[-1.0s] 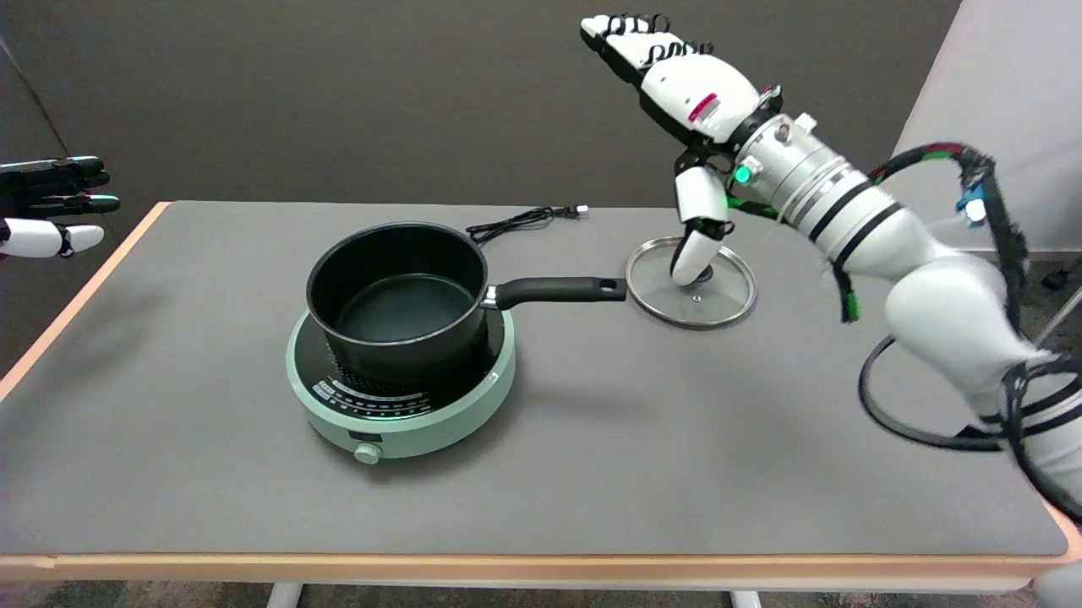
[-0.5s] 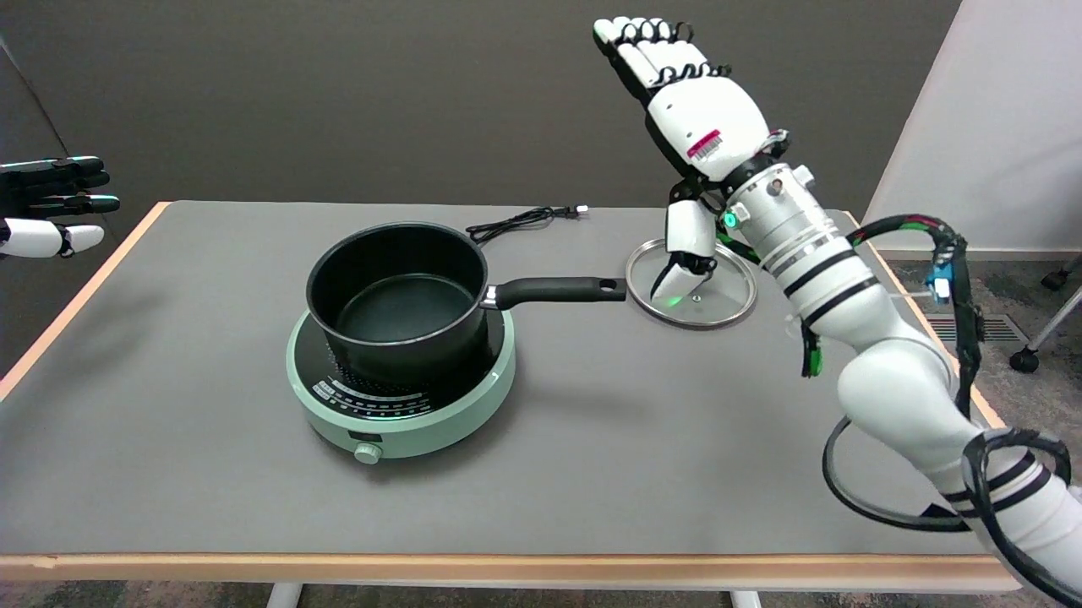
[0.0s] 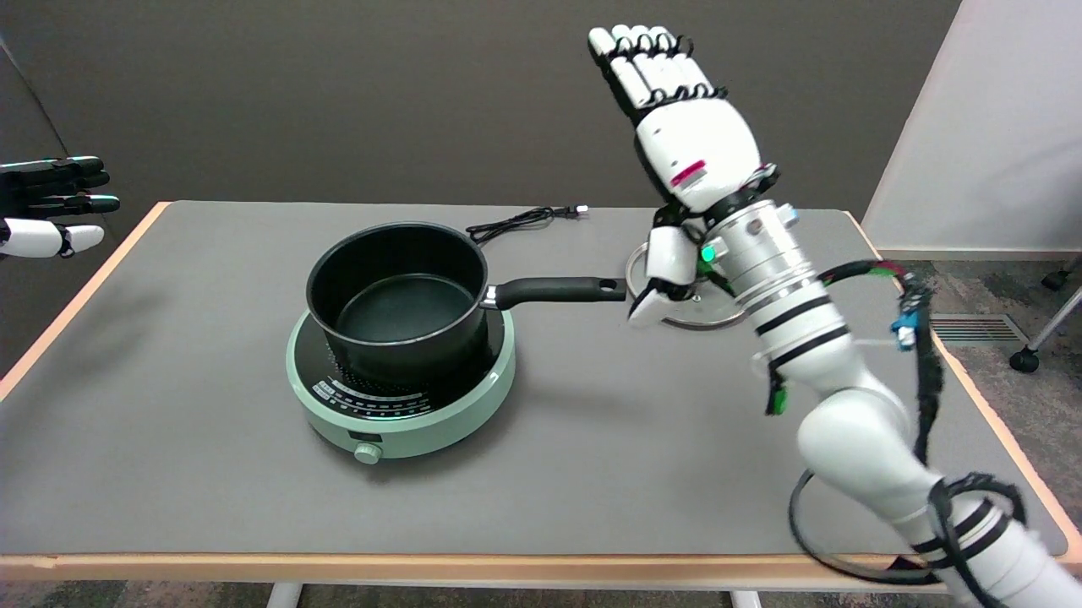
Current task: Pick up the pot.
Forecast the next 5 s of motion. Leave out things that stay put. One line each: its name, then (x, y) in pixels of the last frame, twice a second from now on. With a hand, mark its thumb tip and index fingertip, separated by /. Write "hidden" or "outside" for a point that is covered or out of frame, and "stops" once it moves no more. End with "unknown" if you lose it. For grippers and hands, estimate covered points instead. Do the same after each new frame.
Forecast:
right robot hand: (636, 321)/(595, 34) (568, 369)/(535, 87) (530, 392)/(523, 109) (514, 391)/(532, 128) (501, 382)/(531, 147) (499, 382)/(538, 166) (500, 383)/(541, 175) (495, 386)/(537, 178) (497, 392)/(541, 186) (497, 400)/(545, 200) (502, 391)/(539, 223)

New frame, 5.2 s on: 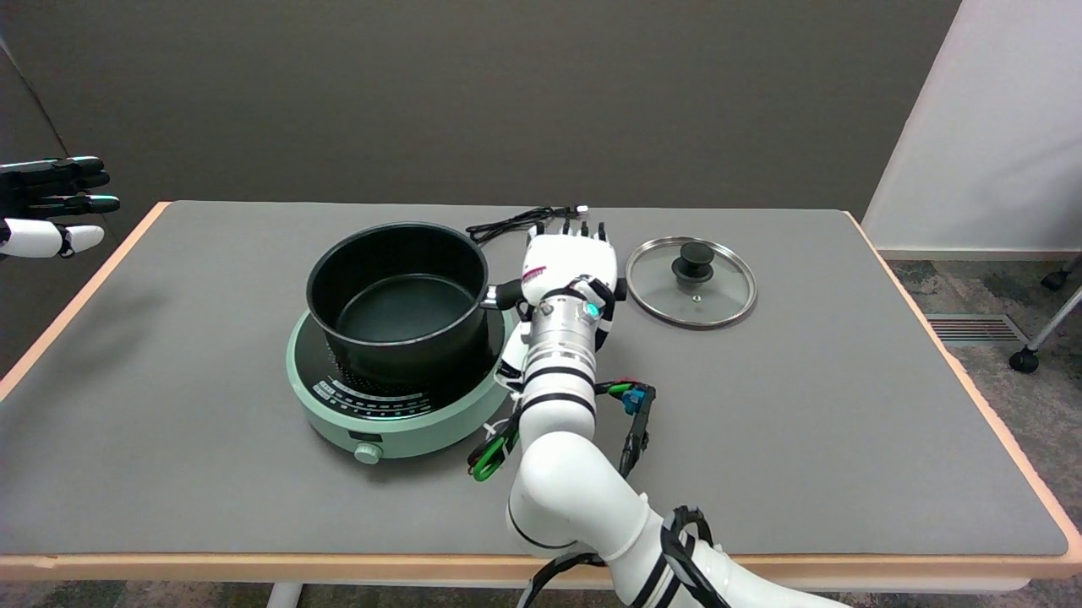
black saucepan: (407, 304) (407, 304) (407, 304) (407, 304) (407, 304) (406, 303) (405, 301) (404, 298) (402, 296) (404, 289) (414, 258)
right robot hand: (504, 385)/(536, 233) (499, 377)/(527, 233) (495, 372)/(521, 226) (498, 379)/(522, 242) (500, 379)/(523, 257) (502, 374)/(524, 272) (505, 368)/(524, 283) (508, 361)/(525, 288) (511, 353)/(526, 294) (516, 339)/(529, 292) (514, 314)/(543, 272)

